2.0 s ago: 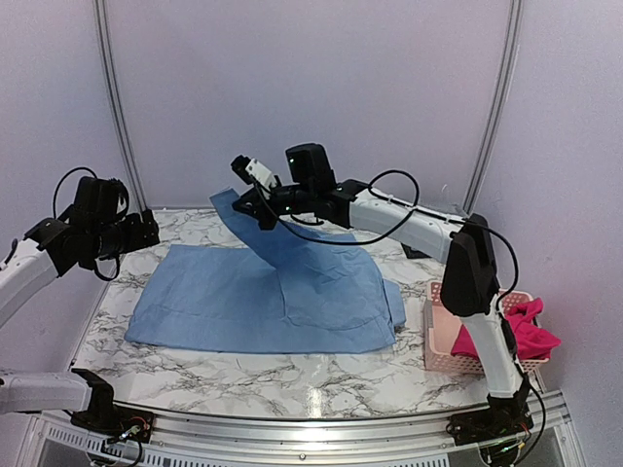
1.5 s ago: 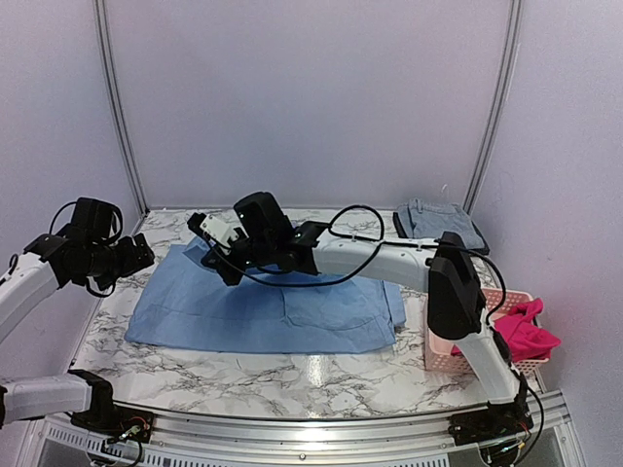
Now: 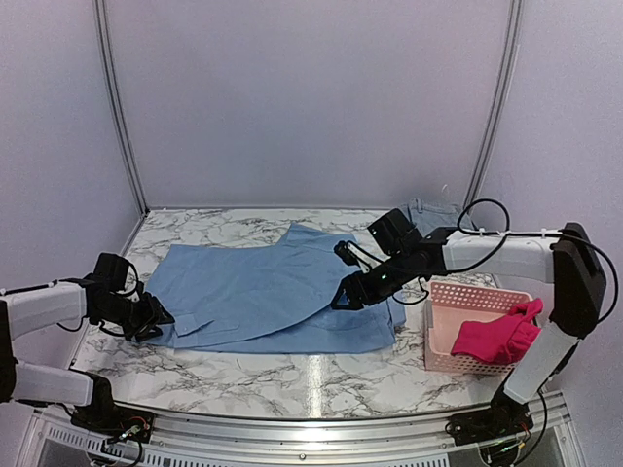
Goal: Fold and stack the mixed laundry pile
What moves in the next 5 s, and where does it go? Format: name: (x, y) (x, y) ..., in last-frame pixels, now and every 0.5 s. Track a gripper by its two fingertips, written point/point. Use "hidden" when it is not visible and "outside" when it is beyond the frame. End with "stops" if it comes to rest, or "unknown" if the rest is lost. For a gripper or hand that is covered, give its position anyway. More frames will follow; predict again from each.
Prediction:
light blue shirt: (270, 296) (270, 296) (270, 296) (270, 296) (271, 296) (271, 314) (272, 326) (272, 325) (273, 323) (273, 321) (277, 311)
robot's left gripper: (162, 331)/(173, 320) (176, 326)/(177, 325) (166, 293)/(166, 293) (147, 291)/(165, 283) (179, 290)/(192, 285) (168, 320)/(177, 316) (163, 275)/(187, 264) (172, 267)/(197, 258) (175, 266)/(200, 257) (165, 259)/(190, 250) (163, 247)/(185, 244)
robot's right gripper: (333, 305)/(348, 301) (356, 331)/(372, 327) (364, 334)/(380, 330) (356, 317)/(370, 312) (322, 297)/(334, 295) (323, 331)/(333, 328) (340, 242)/(353, 242) (348, 253)/(360, 253) (346, 266)/(350, 265) (344, 248)/(344, 248) (347, 225)/(347, 225)

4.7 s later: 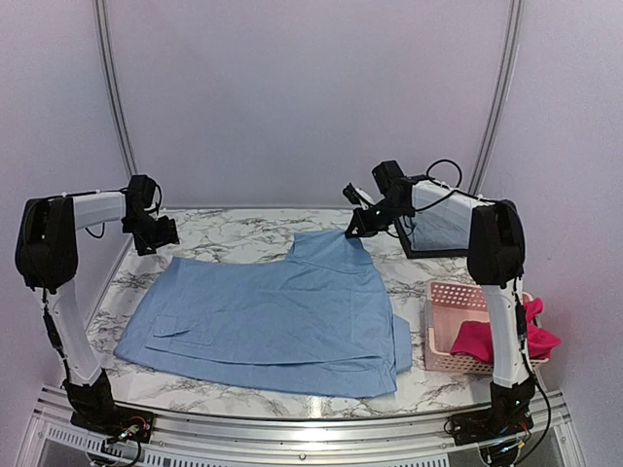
light blue shirt: (274, 320) (280, 304) (280, 305) (280, 305) (280, 305) (280, 305) (278, 305) (278, 304) (276, 301) (275, 299) (271, 308)
robot's left gripper: (157, 251)/(179, 242) (166, 235)/(186, 239) (187, 250)/(197, 255) (191, 246)/(200, 254) (192, 247)/(200, 256) (191, 248)/(197, 256) (181, 243)/(189, 251) (182, 252)/(190, 259) (189, 255)/(189, 255) (181, 250)/(181, 250) (162, 265)/(165, 268)
robot's right gripper: (347, 236)/(347, 236) (346, 223)/(346, 223) (345, 230)/(345, 230) (346, 235)/(346, 235) (348, 232)/(348, 232) (348, 230)/(348, 230) (349, 233)/(349, 233) (349, 233)/(349, 233) (348, 228)/(348, 228) (346, 220)/(346, 220) (347, 246)/(347, 246)

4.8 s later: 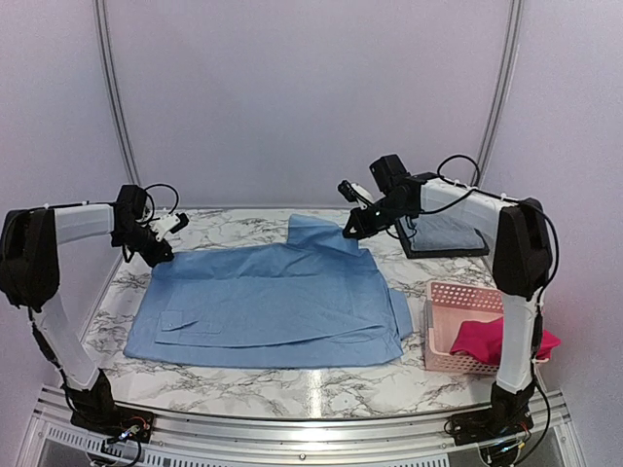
light blue shirt: (273, 303) (271, 314) (274, 318) (275, 322) (275, 322) (275, 322) (275, 313) (273, 314) (273, 313) (274, 310) (274, 307)
robot's left gripper: (171, 257)/(171, 257) (134, 241)/(158, 258) (135, 245)/(165, 249) (122, 211)/(152, 202) (127, 219)/(158, 211) (122, 221)/(154, 213) (141, 214)/(173, 212) (222, 206)/(247, 218) (260, 218)/(271, 230) (268, 221)/(268, 221) (263, 212)/(263, 212)
robot's right gripper: (344, 235)/(344, 235) (345, 280)/(345, 280) (349, 313)/(360, 306) (364, 228)/(378, 228) (349, 263)/(363, 260) (345, 266)/(345, 266) (324, 197)/(324, 197) (287, 208)/(287, 208) (288, 221)/(288, 221) (312, 241)/(324, 213) (304, 235)/(310, 217)

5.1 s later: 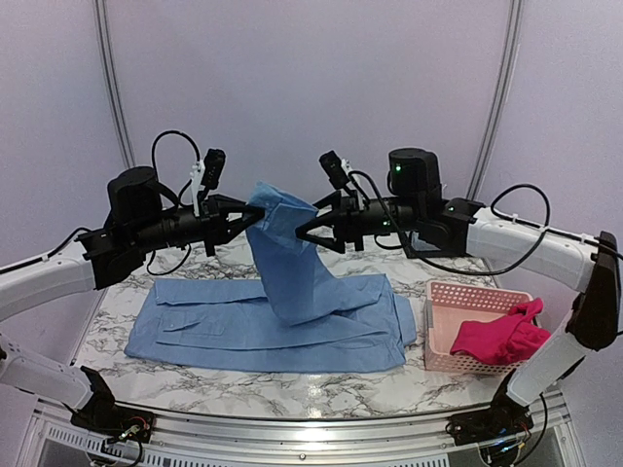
light blue shirt: (274, 306) (274, 308) (273, 314) (274, 317) (274, 318) (274, 319) (270, 318) (271, 323) (272, 324) (266, 315) (249, 292)
robot's left gripper: (263, 212)/(263, 212) (227, 183)/(243, 215) (254, 211)/(265, 238) (277, 239)/(277, 239) (290, 262)/(290, 262) (320, 315)/(320, 315) (208, 242)/(208, 242) (178, 280)/(178, 280) (151, 286)/(184, 272) (160, 264)/(194, 251) (167, 262)/(203, 259)
robot's right gripper: (297, 233)/(301, 218) (291, 211)/(291, 211) (289, 243)/(289, 243) (290, 245)/(290, 244) (361, 187)/(374, 174) (344, 227)/(353, 224) (339, 257)/(349, 256) (343, 272)/(353, 271) (333, 290)/(342, 288) (329, 327)/(339, 326) (305, 255)/(316, 252)

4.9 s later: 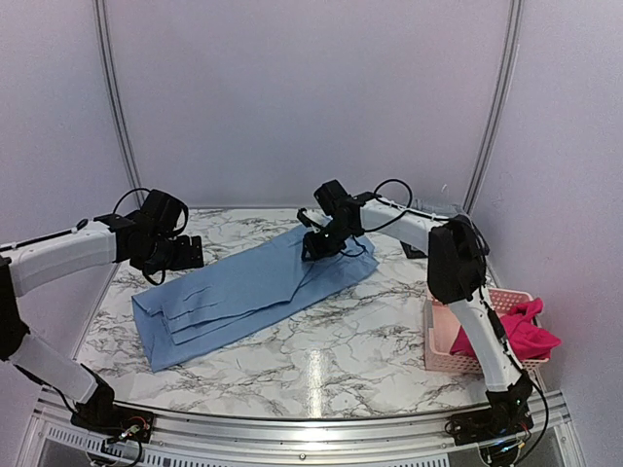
light blue shirt: (249, 292) (246, 291) (266, 309) (293, 327) (287, 306) (287, 305) (287, 305) (287, 304) (289, 303) (291, 302) (293, 280)
robot's left gripper: (165, 263)/(201, 257) (190, 289)/(208, 296) (243, 325)/(260, 332) (231, 277)/(260, 272) (208, 292)/(238, 282) (203, 323)/(225, 314) (206, 366)/(221, 359) (217, 372)/(230, 365) (224, 380)/(229, 377) (233, 374)/(233, 374) (258, 324)/(258, 324)
robot's right gripper: (304, 260)/(314, 257) (327, 255)/(338, 254) (341, 271)/(352, 272) (337, 291)/(346, 291) (315, 252)/(325, 250) (342, 229)/(357, 230) (339, 363)/(352, 365) (329, 378)/(340, 381) (328, 393)/(330, 394) (330, 381)/(330, 381) (326, 317)/(326, 317)

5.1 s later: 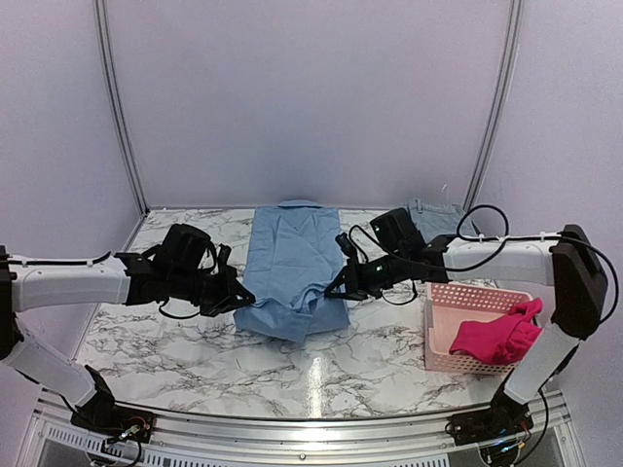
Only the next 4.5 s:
light blue shirt: (294, 274) (295, 262) (299, 258) (299, 258) (299, 258) (299, 257) (302, 265) (309, 280) stops
robot's left gripper: (254, 301)/(254, 301) (257, 254)/(257, 254) (260, 251)/(260, 251) (250, 253)/(266, 244) (247, 242)/(262, 234) (297, 260)/(301, 258) (294, 273)/(299, 271) (285, 267)/(294, 262) stops
robot's right gripper: (326, 293)/(326, 293) (332, 250)/(332, 250) (329, 237)/(329, 237) (326, 236)/(336, 242) (336, 229)/(340, 232) (321, 272)/(322, 273) (319, 279)/(320, 280) (330, 295)/(333, 296) (322, 286)/(322, 286) (315, 272)/(316, 272)

